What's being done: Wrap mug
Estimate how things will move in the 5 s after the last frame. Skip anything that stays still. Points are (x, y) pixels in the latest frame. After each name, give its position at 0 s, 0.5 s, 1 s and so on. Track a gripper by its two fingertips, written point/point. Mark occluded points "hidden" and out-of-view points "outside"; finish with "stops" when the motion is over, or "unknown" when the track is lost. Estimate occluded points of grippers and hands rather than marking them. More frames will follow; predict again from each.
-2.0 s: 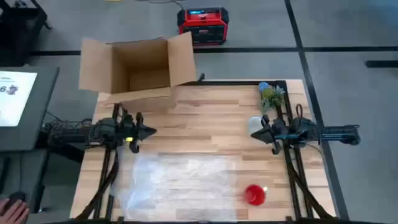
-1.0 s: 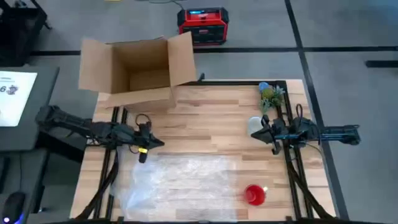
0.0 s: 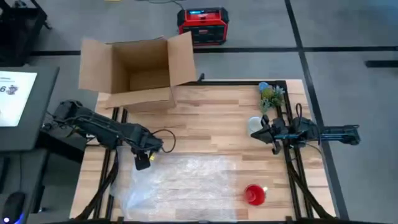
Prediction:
clear bubble wrap sheet: (180, 188) (180, 188) (180, 188) (197, 172) (200, 164) (199, 157) (198, 156) (198, 156) (197, 156) stops
clear bubble wrap sheet: (170, 181) (170, 181) (170, 181) (176, 177) stops
left gripper: (144, 161)/(147, 152) (144, 157)/(145, 155) (147, 157)/(148, 154) (175, 137)/(177, 134) (176, 131)/(177, 129) (174, 126)/(174, 123) (172, 129)/(171, 123) (170, 134)/(169, 125) (167, 143)/(165, 132) (163, 169)/(160, 161) (157, 184)/(159, 181)
right gripper: (251, 134)/(251, 136) (251, 134)/(251, 136) (251, 134)/(251, 136) (251, 134)/(251, 136) (251, 134)/(251, 136) (251, 134)/(251, 136) (249, 142)/(249, 143) (247, 151)/(247, 153) (244, 161)/(244, 163) (237, 169)/(238, 171) (233, 170)/(234, 172)

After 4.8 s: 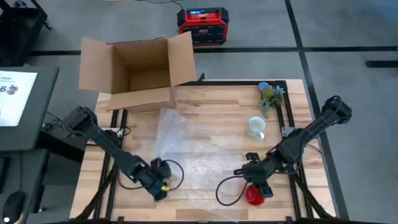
red mug: (255, 195) (255, 195) (255, 195) (255, 195) (255, 195) (253, 193) (249, 191) (248, 191) (249, 193) (247, 192) (242, 189)
clear bubble wrap sheet: (197, 155) (190, 159) (189, 154) (189, 151) (188, 150) (188, 150) (188, 150) (189, 150) (193, 144) (198, 141) (198, 146)
clear bubble wrap sheet: (178, 174) (174, 177) (174, 176) (174, 175) (174, 175) (174, 175) (174, 175) (174, 175) (179, 171) (185, 167) (184, 170)
left gripper: (162, 181)/(164, 177) (150, 189)/(152, 187) (151, 184)/(153, 181) (151, 181)/(153, 175) (151, 180)/(156, 170) (163, 173)/(166, 164) (179, 160)/(178, 151) (193, 149)/(192, 143) (202, 138)/(202, 135) (205, 138)/(204, 135) (202, 148)/(202, 145)
right gripper: (234, 172)/(234, 174) (233, 169)/(233, 170) (232, 169)/(233, 171) (234, 171)/(236, 174) (240, 178)/(245, 184) (242, 184)/(248, 189) (242, 183)/(245, 186) (242, 184)/(245, 186) (243, 185)/(246, 188) (242, 184)/(244, 187) (237, 181)/(239, 184)

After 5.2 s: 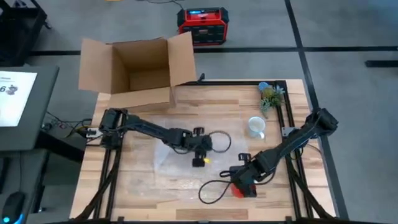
red mug: (240, 188) (248, 196) (247, 196) (247, 196) (247, 196) (248, 193) (249, 190) (241, 177) (228, 152) (210, 142) (214, 129)
clear bubble wrap sheet: (198, 147) (204, 149) (207, 144) (210, 138) (213, 133) (213, 125) (214, 118) (214, 114) (216, 118) (216, 118) (215, 112)
clear bubble wrap sheet: (184, 170) (193, 176) (196, 173) (200, 171) (203, 168) (207, 170) (211, 171) stops
left gripper: (201, 149)/(201, 147) (203, 136)/(203, 134) (201, 138)/(201, 136) (199, 140)/(199, 138) (197, 142)/(197, 140) (198, 144)/(198, 138) (199, 145)/(198, 136) (184, 159)/(185, 149) (168, 173)/(172, 164) (164, 174)/(169, 166) (165, 174)/(170, 166)
right gripper: (234, 180)/(237, 183) (241, 189)/(244, 191) (241, 189)/(244, 191) (241, 189)/(243, 191) (241, 189)/(243, 191) (242, 186)/(244, 188) (243, 183)/(245, 185) (235, 169)/(238, 172) (224, 144)/(225, 147) (209, 134)/(210, 137) (214, 121)/(215, 124)

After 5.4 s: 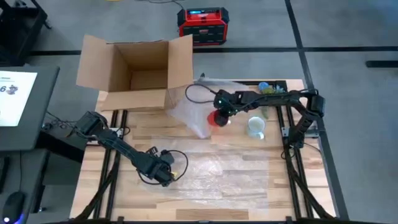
red mug: (217, 118) (213, 141) (208, 161) (205, 166) (208, 169) (209, 170) (211, 170) (212, 171) (210, 167) (212, 168) (213, 169)
left gripper: (165, 174)/(171, 166) (165, 174)/(171, 166) (165, 174)/(171, 166) (163, 175)/(169, 166) (162, 175)/(167, 167) (161, 175)/(164, 169) (158, 175)/(160, 172) stops
right gripper: (219, 110)/(219, 113) (212, 133)/(212, 136) (205, 153)/(206, 156) (201, 159)/(202, 162) (204, 161)/(205, 164) (206, 163)/(207, 166) (207, 163)/(208, 166) (208, 163)/(209, 166) (206, 160)/(207, 163) (207, 160)/(209, 164) (208, 159)/(210, 166)

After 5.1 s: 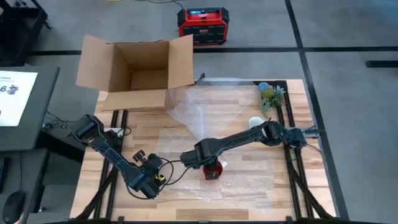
clear bubble wrap sheet: (213, 170) (213, 170) (213, 170) (213, 170) (213, 170) (209, 169) (205, 168) (201, 167) (197, 166) (194, 166) (193, 167)
left gripper: (157, 175)/(159, 173) (157, 175)/(159, 173) (157, 175)/(159, 173) (157, 175)/(159, 173) (157, 175)/(159, 173) (157, 173)/(159, 171) (157, 171)/(158, 169) (156, 169)/(157, 167) (166, 167)/(167, 165) (170, 167)/(171, 165) (190, 161)/(190, 154)
right gripper: (208, 159)/(211, 166) (227, 166)/(230, 173) (245, 174)/(249, 181) (260, 180)/(264, 186) (262, 182)/(264, 185) (252, 176)/(254, 179) (242, 171)/(244, 173) (233, 166)/(233, 167) (220, 160)/(221, 162) (215, 157)/(215, 160) (216, 158)/(218, 165)

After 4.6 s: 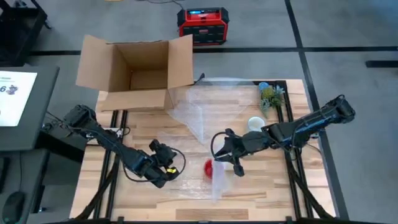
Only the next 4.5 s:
red mug: (213, 169) (213, 169) (213, 169) (213, 169) (213, 169) (211, 170) (209, 171) (207, 171) stops
clear bubble wrap sheet: (193, 166) (193, 167) (193, 167) (193, 168) (193, 169) (195, 171) (197, 173) stops
left gripper: (170, 167)/(172, 165) (195, 160)/(194, 151) (204, 164)/(203, 156) (205, 163)/(204, 157) (206, 162)/(205, 159) (206, 163)/(206, 160) (206, 163)/(206, 160) (206, 163)/(206, 160) (206, 162)/(206, 160) (200, 159)/(201, 156)
right gripper: (214, 156)/(215, 159) (217, 158)/(218, 167) (225, 162)/(227, 171) (223, 160)/(226, 172) stops

